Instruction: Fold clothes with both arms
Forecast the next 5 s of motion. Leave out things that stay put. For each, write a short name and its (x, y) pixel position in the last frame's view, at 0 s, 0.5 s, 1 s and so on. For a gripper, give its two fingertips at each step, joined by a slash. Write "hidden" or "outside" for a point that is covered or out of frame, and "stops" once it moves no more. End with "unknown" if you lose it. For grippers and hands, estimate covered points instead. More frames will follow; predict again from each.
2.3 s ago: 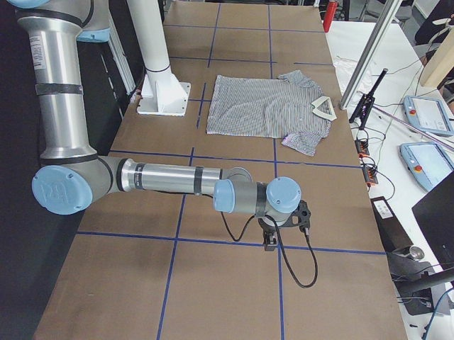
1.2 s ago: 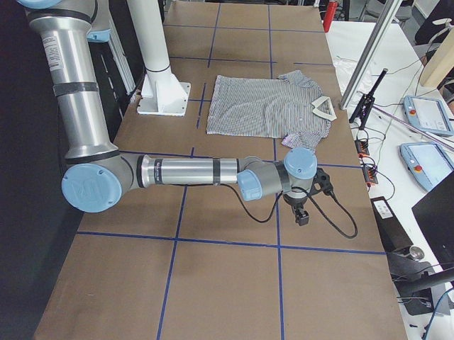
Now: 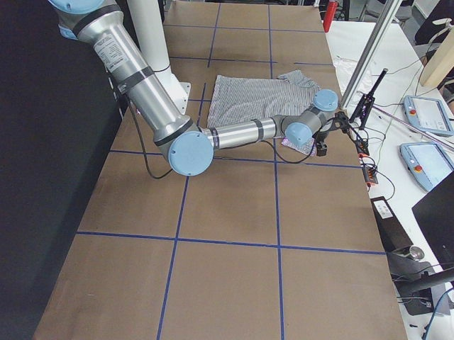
robot's left gripper: outside outside outside outside outside outside outside outside outside outside (288, 9)/(287, 14)
robot's right gripper: (312, 135)/(318, 151) (309, 143)/(314, 158) (308, 146)/(313, 158) (308, 148)/(312, 158) (310, 150)/(311, 152) (311, 140)/(311, 140) (302, 114)/(302, 114) (305, 110)/(305, 110) (307, 109)/(310, 115) (308, 102)/(313, 113) (310, 100)/(314, 114)

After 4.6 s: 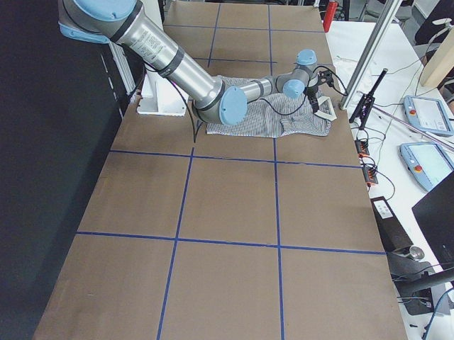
robot's left gripper: outside/(282, 0) (289, 14)/(289, 19) (293, 40)/(296, 46) (297, 61)/(301, 67) (298, 64)/(301, 72) (297, 66)/(300, 73) (296, 67)/(298, 75) (296, 69)/(298, 75) (298, 73)/(298, 73) (301, 74)/(301, 74) (295, 88)/(295, 88)
robot's right gripper: (309, 100)/(314, 112) (308, 103)/(311, 117) (299, 112)/(303, 127) (296, 118)/(301, 134) stops

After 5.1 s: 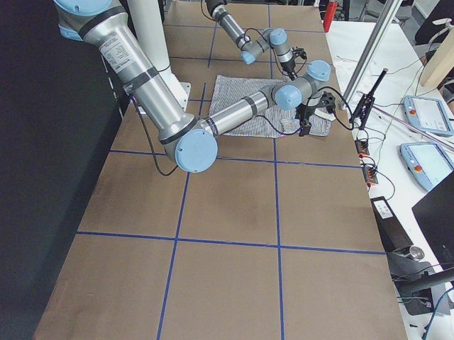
robot's left gripper: (294, 90)/(294, 90) (295, 93)/(295, 93) (297, 90)/(300, 93) (289, 83)/(294, 88) (268, 60)/(269, 66) (259, 50)/(259, 55) stops
robot's right gripper: (296, 120)/(300, 136) (296, 120)/(300, 136) (296, 121)/(300, 136) (294, 121)/(297, 138) (262, 126)/(262, 142) (226, 126)/(222, 140) (210, 124)/(206, 138) (210, 123)/(206, 136) (212, 124)/(208, 136) (211, 127)/(208, 137) (210, 132)/(210, 133)

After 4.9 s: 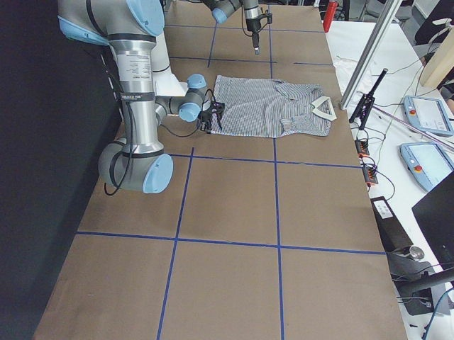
robot's left gripper: (258, 50)/(258, 55) (256, 52)/(256, 57) (236, 58)/(239, 63) (219, 68)/(222, 74) (219, 73)/(223, 79) (219, 73)/(223, 80) (218, 75)/(221, 81) (218, 76)/(221, 82) (219, 77)/(221, 81) (219, 79)/(220, 79) (218, 74)/(218, 74)
robot's right gripper: (210, 131)/(209, 134) (212, 129)/(211, 130) (215, 125)/(215, 125) (216, 124)/(216, 124) (216, 122)/(216, 122) (216, 121)/(216, 121) (216, 121)/(216, 121) (217, 121)/(217, 121) (217, 120)/(217, 121) (217, 121)/(217, 121) (215, 117)/(215, 118)

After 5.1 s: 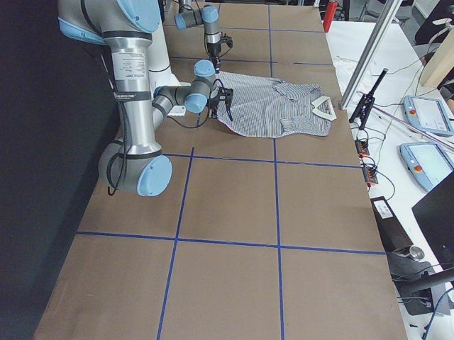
striped polo shirt: (270, 106) (262, 105) (253, 104) (254, 105) (260, 105) (264, 105) (266, 105) (268, 104) stops
robot's left gripper: (217, 73)/(217, 73) (206, 62)/(206, 62) (193, 53)/(193, 53) (213, 55)/(213, 55) (240, 56)/(241, 56) (261, 64)/(261, 64) (273, 67)/(273, 67) (278, 69)/(278, 69) (281, 70)/(281, 70) (282, 70)/(282, 70) (281, 68)/(285, 71)
robot's right gripper: (215, 116)/(215, 117) (201, 106)/(201, 106) (195, 100)/(195, 100) (223, 108)/(223, 109) (250, 111)/(250, 111) (275, 117)/(275, 117) (289, 123)/(289, 123) (292, 122)/(292, 122) (295, 122)/(295, 122) (295, 121)/(295, 121) (293, 116)/(294, 124)

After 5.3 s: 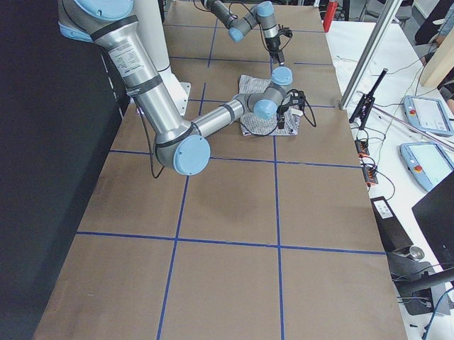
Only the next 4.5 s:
striped polo shirt: (270, 106) (270, 106) (270, 106) (270, 106) (263, 109) (252, 114) (235, 118) (217, 121) stops
robot's left gripper: (277, 65)/(282, 70) (270, 59)/(275, 62) (268, 57)/(274, 60) (268, 57)/(273, 60) (268, 57)/(273, 60) (268, 57)/(273, 60) (268, 57)/(273, 60) (258, 64)/(264, 68) (227, 79)/(234, 85) (216, 84)/(222, 89)
robot's right gripper: (281, 112)/(283, 127) (253, 120)/(250, 135) (243, 122)/(240, 135) (245, 125)/(243, 137) (244, 131)/(244, 132) (224, 131)/(224, 132) (181, 127)/(181, 128) (185, 111)/(183, 121) (214, 97)/(211, 113) (220, 97)/(216, 114)

